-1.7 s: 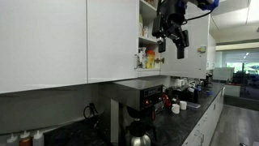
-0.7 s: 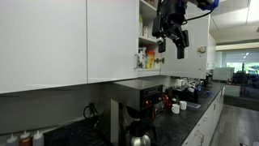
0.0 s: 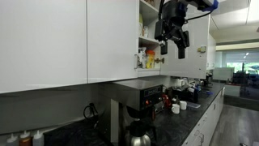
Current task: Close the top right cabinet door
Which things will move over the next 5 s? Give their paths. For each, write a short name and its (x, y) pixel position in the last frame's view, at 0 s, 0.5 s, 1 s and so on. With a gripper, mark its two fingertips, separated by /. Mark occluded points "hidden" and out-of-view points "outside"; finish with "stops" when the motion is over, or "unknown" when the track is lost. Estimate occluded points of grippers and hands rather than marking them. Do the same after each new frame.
gripper: (180, 59)/(165, 55) (185, 54)/(172, 53) (195, 47)/(182, 47) (205, 44)/(191, 43) (207, 43)/(194, 42) (207, 43)/(194, 42) (210, 42)/(196, 41) (226, 37)/(211, 37) (230, 35)/(216, 35) (228, 38)/(214, 38) (227, 40)/(213, 40)

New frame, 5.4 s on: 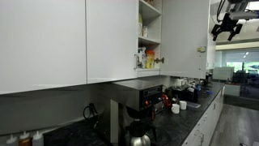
white cabinet door: (185, 38) (185, 38) (185, 38) (185, 38) (185, 38) (184, 38) (184, 38) (182, 38) (181, 38) (179, 38) (176, 38)
gripper: (228, 40)/(215, 41) (227, 41)/(213, 41) (226, 42)/(213, 42) (225, 41)/(212, 40) (223, 41)/(210, 40) (221, 42)/(209, 40) (219, 42)/(207, 40) (215, 41)/(204, 39) (211, 40)/(201, 38) (207, 40)/(197, 38) (199, 40)/(190, 37)

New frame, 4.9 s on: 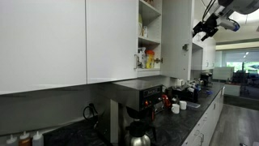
white cabinet door: (177, 38) (173, 38) (171, 39) (170, 39) (168, 39) (166, 39) (164, 39) (161, 39) (158, 39) (156, 39) (154, 39)
gripper: (202, 40)/(192, 37) (195, 40)/(186, 37) (188, 41)/(180, 38) (179, 43)/(172, 41) (176, 42)/(168, 40) (171, 41)/(164, 39) (167, 42)/(161, 41) (163, 46)/(157, 45) (159, 47)/(153, 47) (164, 48)/(158, 47) (172, 47)/(167, 46)

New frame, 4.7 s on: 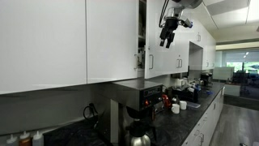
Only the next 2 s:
gripper: (167, 48)/(162, 47) (176, 47)/(170, 45) (188, 49)/(181, 47) (197, 53)/(189, 51) (197, 53)/(189, 51)

